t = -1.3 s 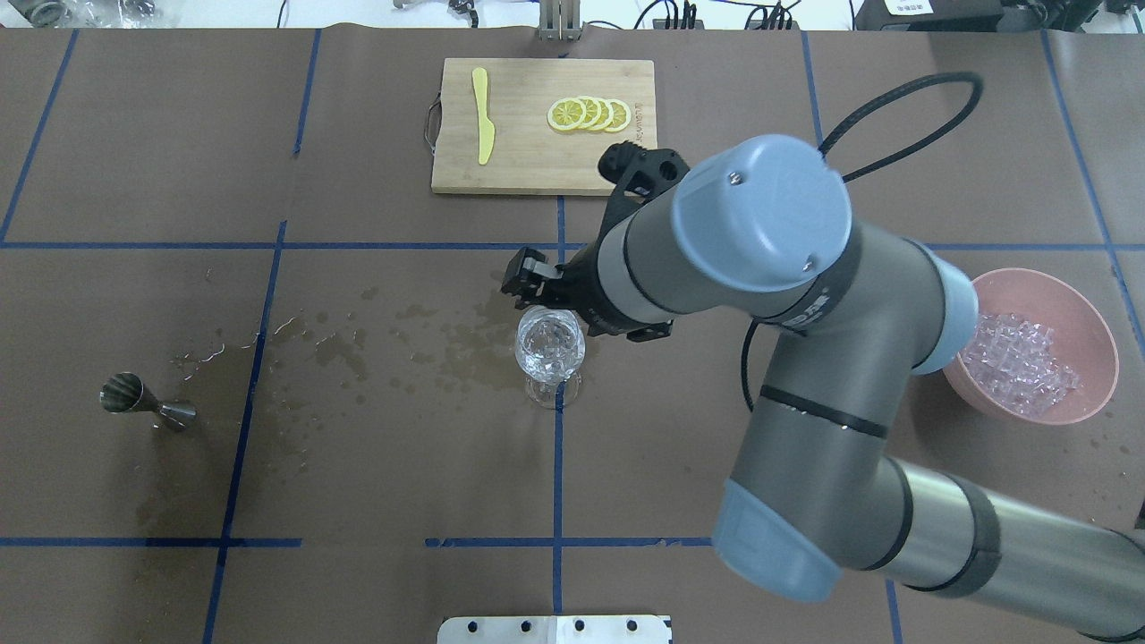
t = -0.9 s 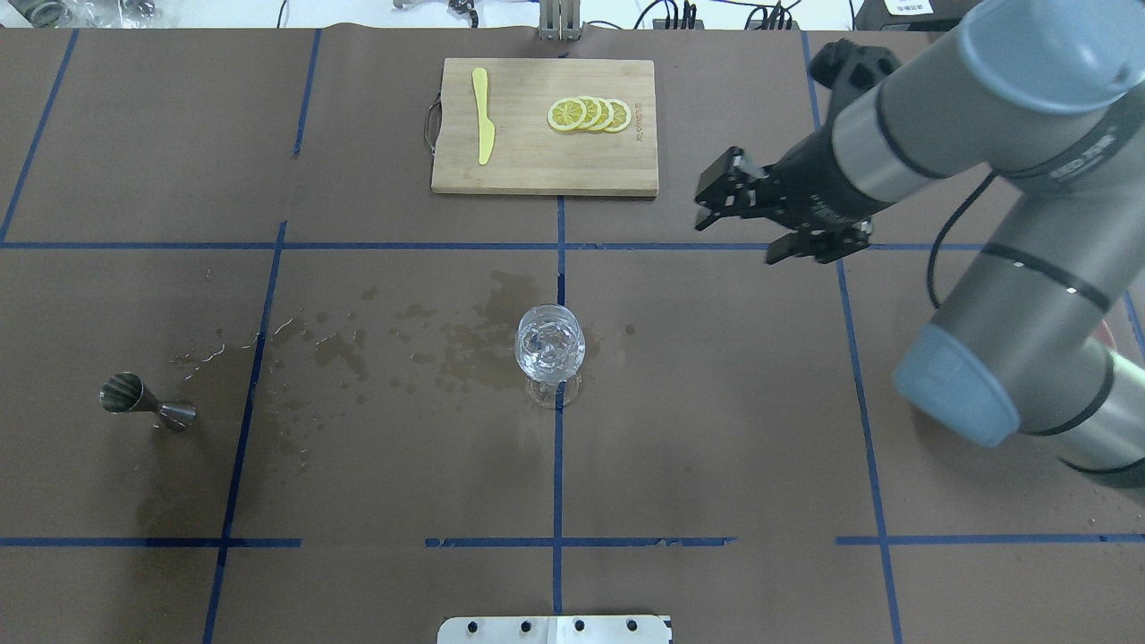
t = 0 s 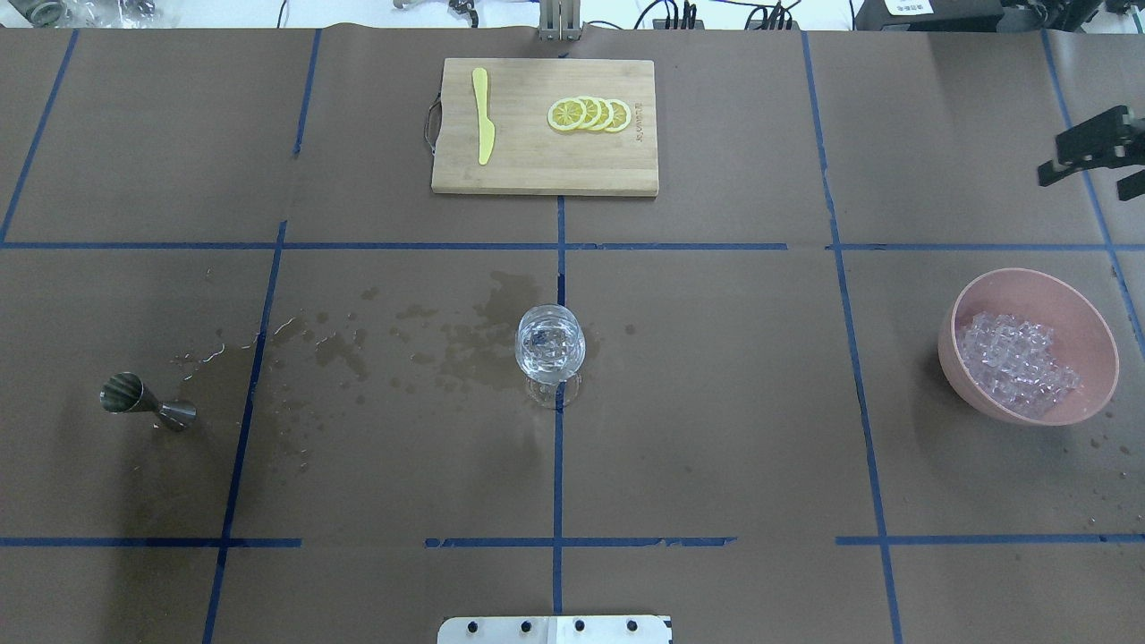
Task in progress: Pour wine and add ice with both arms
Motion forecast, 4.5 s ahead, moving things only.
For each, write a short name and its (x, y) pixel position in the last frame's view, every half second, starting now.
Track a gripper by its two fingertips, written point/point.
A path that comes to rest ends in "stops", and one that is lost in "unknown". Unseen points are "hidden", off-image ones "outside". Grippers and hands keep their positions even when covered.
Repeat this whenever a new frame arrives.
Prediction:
robot's right gripper: (1126, 186)/outside outside outside outside outside outside outside outside outside outside

